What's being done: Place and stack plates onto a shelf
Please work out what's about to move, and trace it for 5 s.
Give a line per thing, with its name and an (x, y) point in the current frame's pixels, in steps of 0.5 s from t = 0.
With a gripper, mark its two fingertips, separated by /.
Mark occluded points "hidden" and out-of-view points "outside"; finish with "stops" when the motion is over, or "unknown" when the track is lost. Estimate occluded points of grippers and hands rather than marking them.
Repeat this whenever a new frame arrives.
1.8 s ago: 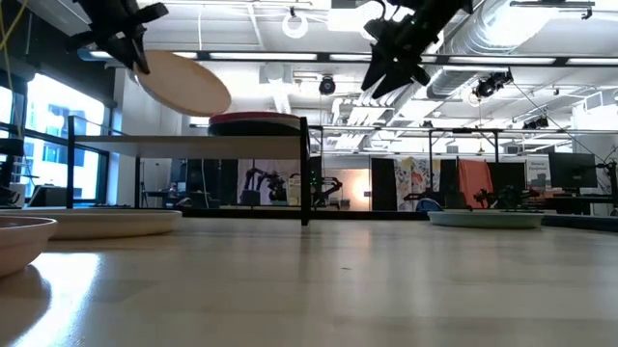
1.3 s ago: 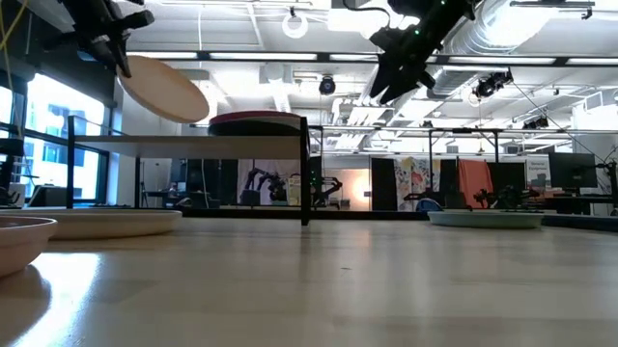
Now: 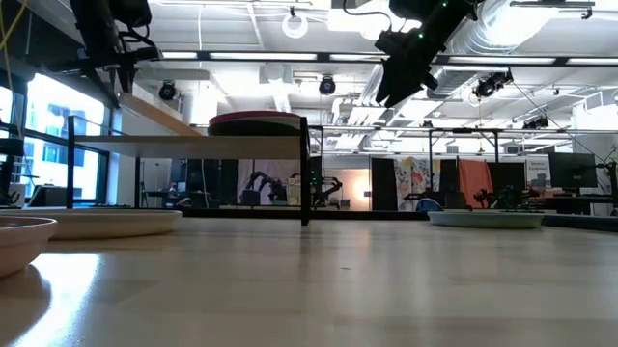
peach plate: (161, 117) (160, 123) (158, 129) stops
pale green plate: (486, 219) (486, 219) (486, 219) (486, 219) (486, 219) (486, 219) (486, 219) (486, 219) (491, 202) (497, 186) (472, 134)
robot's left gripper: (120, 109)/(129, 107) (113, 112)/(127, 111) (94, 111)/(108, 111) (103, 94)/(116, 91) (114, 83)/(125, 77) (125, 76)/(134, 68) (133, 78)/(142, 70) (135, 82)/(144, 75) stops
robot's right gripper: (377, 103)/(385, 107) (377, 103)/(385, 107) (391, 112)/(398, 115) (427, 125)/(433, 129) (430, 137)/(436, 141) (474, 189)/(479, 187) (469, 209)/(474, 207) (482, 226)/(488, 224) (494, 224)/(495, 224) (482, 176)/(482, 176) (461, 102)/(461, 102)

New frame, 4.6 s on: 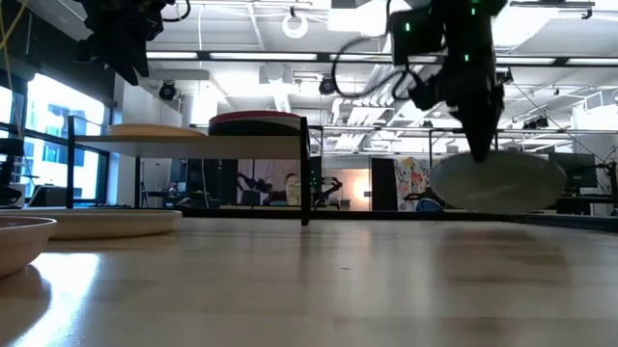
pale green plate: (498, 182) (465, 121) (398, 66) (332, 57) (304, 55) (301, 55) (302, 58) (309, 56) (309, 54) (289, 54) (264, 55)
robot's left gripper: (137, 85)/(145, 79) (137, 83)/(145, 75) (137, 75)/(146, 65) (141, 79)/(151, 68) (180, 81)/(191, 69) (219, 78)/(232, 63) (228, 92)/(241, 78) (246, 90)/(248, 87) (250, 90)/(251, 89) (240, 96)/(241, 95) (218, 86)/(218, 85)
robot's right gripper: (481, 162)/(481, 162) (456, 83)/(456, 83) (407, 0)/(407, 0) (364, 11)/(364, 11) (354, 23)/(354, 23) (370, 40)/(370, 40) (373, 48)/(373, 48) (377, 49)/(377, 49) (372, 45)/(372, 45) (384, 49)/(366, 48) (408, 55)/(390, 56)

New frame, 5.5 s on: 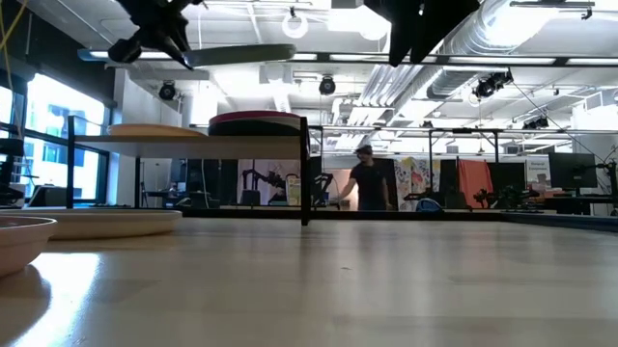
pale green plate: (238, 55) (197, 73) (159, 86) (147, 99) (158, 111) (158, 117) (159, 123) (159, 126) stops
robot's left gripper: (194, 70)/(195, 69) (148, 79)/(148, 79) (107, 82)/(108, 82) (100, 89)/(101, 89) (115, 100)/(116, 100) (121, 109)/(125, 109) (115, 114)/(127, 113) (108, 114)/(121, 114) (109, 119)/(121, 118) (110, 122)/(122, 122) (88, 98)/(101, 97)
robot's right gripper: (412, 64)/(396, 66) (413, 64)/(396, 66) (403, 59)/(387, 62) (399, 58)/(384, 60) (394, 55)/(379, 58) (390, 54)/(376, 57) (392, 56)/(378, 59) (385, 55)/(373, 58) (384, 55)/(372, 58) (382, 53)/(369, 56) (352, 37)/(343, 41)

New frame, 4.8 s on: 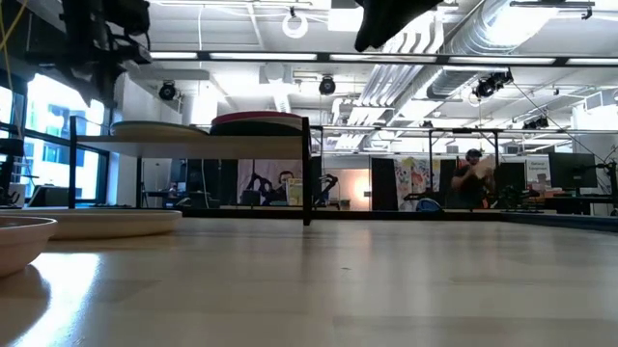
cream plate: (87, 224) (87, 224) (87, 224) (87, 224) (87, 224) (87, 224) (85, 217) (91, 207) (111, 207) (128, 211) (128, 222)
robot's left gripper: (92, 109)/(105, 109) (90, 75)/(103, 70) (75, 77)/(88, 70) (98, 127)/(110, 119) (115, 163)/(125, 158) (106, 187)/(115, 185) (95, 201)/(102, 201) (84, 212)/(92, 213) (85, 209)/(93, 210) (79, 209)/(88, 209) (73, 199)/(83, 201)
robot's right gripper: (372, 48)/(360, 51) (298, 35)/(295, 44) (262, 82)/(265, 91) (258, 84)/(261, 93) (262, 88)/(265, 97) (266, 91)/(268, 99) (268, 92)/(270, 101) (270, 94)/(272, 102) (270, 94)/(272, 102) (271, 99)/(273, 106) (271, 101)/(274, 109)

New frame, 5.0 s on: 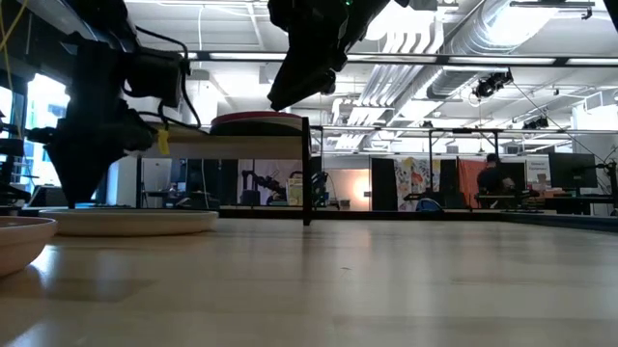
cream plate: (128, 222) (128, 222) (124, 222) (140, 200) (162, 132) (175, 78) (173, 89) (164, 108) (163, 113) (158, 122) (158, 122)
robot's left gripper: (73, 199)/(83, 201) (77, 211)/(87, 213) (80, 219)/(85, 220) (93, 208)/(93, 208) (114, 117)/(114, 117) (135, 67)/(135, 67) (132, 80)/(132, 80) (121, 96)/(121, 96) (121, 97)/(122, 97) (120, 97)/(122, 97) (130, 96)/(132, 95)
robot's right gripper: (271, 101)/(274, 109) (273, 103)/(276, 110) (275, 104)/(278, 112) (275, 104)/(278, 112) (285, 111)/(287, 118) stops

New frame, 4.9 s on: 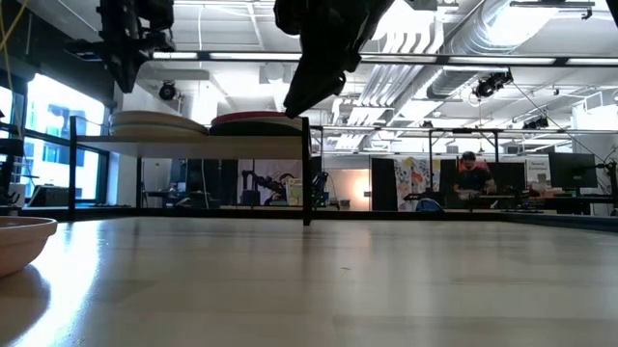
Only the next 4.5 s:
robot's left gripper: (126, 93)/(128, 93) (127, 110)/(129, 110) (123, 112)/(125, 111) (117, 69)/(119, 68) (101, 81)/(103, 79) (48, 54)/(47, 51) outside outside outside outside
robot's right gripper: (288, 108)/(289, 116) (287, 108)/(289, 115) (289, 109)/(290, 116) (271, 88)/(275, 101) (244, 41)/(255, 63) (169, 16)/(189, 50) (108, 14)/(135, 58) (105, 10)/(133, 55) (115, 9)/(146, 63) outside/(149, 6)

